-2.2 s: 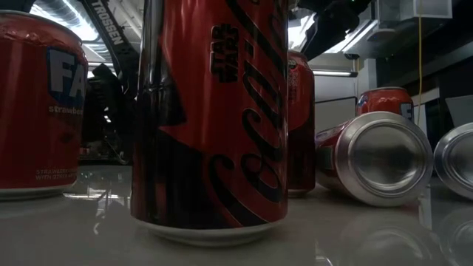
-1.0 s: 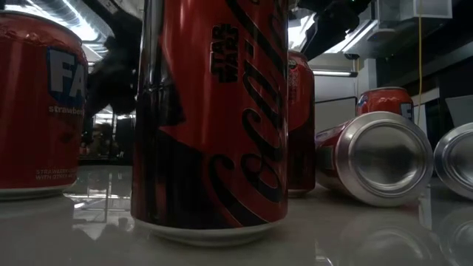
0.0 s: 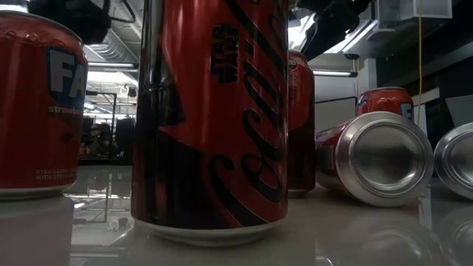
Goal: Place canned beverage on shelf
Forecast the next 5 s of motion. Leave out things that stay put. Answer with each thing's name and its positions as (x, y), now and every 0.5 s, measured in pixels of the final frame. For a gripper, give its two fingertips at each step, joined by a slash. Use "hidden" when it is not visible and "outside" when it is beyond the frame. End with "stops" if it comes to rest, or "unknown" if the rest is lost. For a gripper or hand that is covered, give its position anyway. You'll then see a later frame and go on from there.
left gripper: (44, 87)/(22, 87) (35, 89)/(3, 89) (33, 98)/(0, 98) (31, 107)/(0, 107) (29, 113)/(0, 113) (26, 117)/(0, 117) (26, 118)/(0, 118) (26, 118)/(0, 118) (38, 112)/(6, 112) (67, 110)/(32, 112) (90, 112)/(54, 114)

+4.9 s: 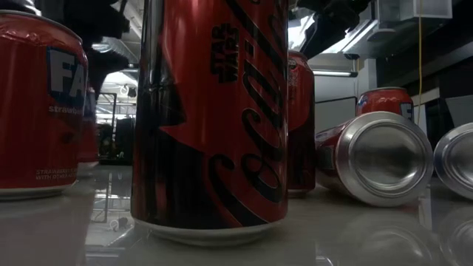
left gripper: (89, 112)/(53, 115) (95, 111)/(56, 114) (96, 111)/(56, 114) (103, 103)/(48, 106) (110, 96)/(41, 98) (104, 83)/(36, 86) (99, 69)/(31, 74) (93, 56)/(26, 63) (100, 83)/(33, 86) (97, 97)/(38, 99) (106, 100)/(41, 101)

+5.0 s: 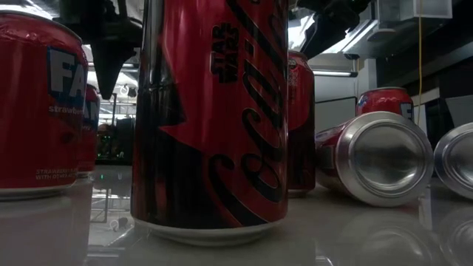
red strawberry Fanta can: (75, 130) (75, 130) (75, 130) (73, 125) (75, 100) (82, 69) (125, 63) hidden hidden hidden hidden
left gripper: (106, 100)/(41, 101) (103, 99)/(41, 101) (101, 102)/(43, 105) (94, 114)/(52, 115) (96, 89)/(53, 92) (102, 60)/(63, 64) (139, 54)/(111, 56) outside outside outside outside

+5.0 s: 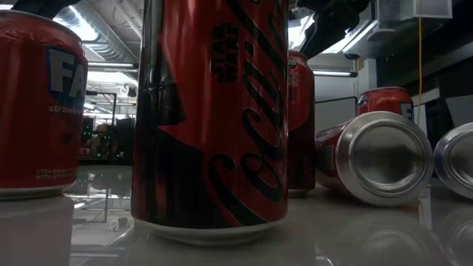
right gripper: (297, 60)/(303, 61) (297, 61)/(303, 62) (299, 66)/(305, 67) (299, 66)/(305, 68) (299, 66)/(305, 68) (299, 66)/(305, 68) (299, 66)/(306, 69) (303, 69)/(310, 72) (305, 69)/(312, 72) (316, 59)/(324, 61) (321, 46)/(327, 45)

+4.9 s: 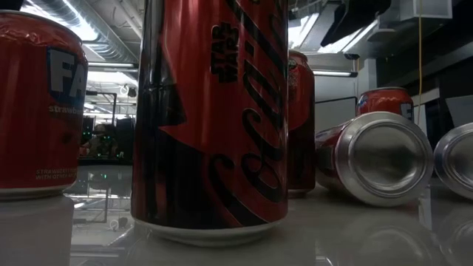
right gripper: (321, 46)/(327, 45) (321, 46)/(327, 45) (327, 51)/(332, 51) (326, 51)/(332, 51) (326, 51)/(331, 50) (325, 50)/(330, 50) (321, 48)/(326, 48) (316, 46)/(320, 47) (311, 54)/(315, 55) (308, 58)/(313, 59) (308, 58)/(313, 59)

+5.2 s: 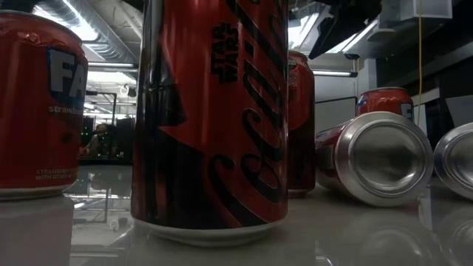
right gripper: (308, 58)/(313, 59) (308, 58)/(313, 59) (308, 58)/(313, 59) (308, 58)/(313, 59) (308, 58)/(313, 59) (308, 58)/(313, 59) (299, 52)/(304, 52) (265, 39)/(272, 40) (233, 33)/(240, 35) outside outside

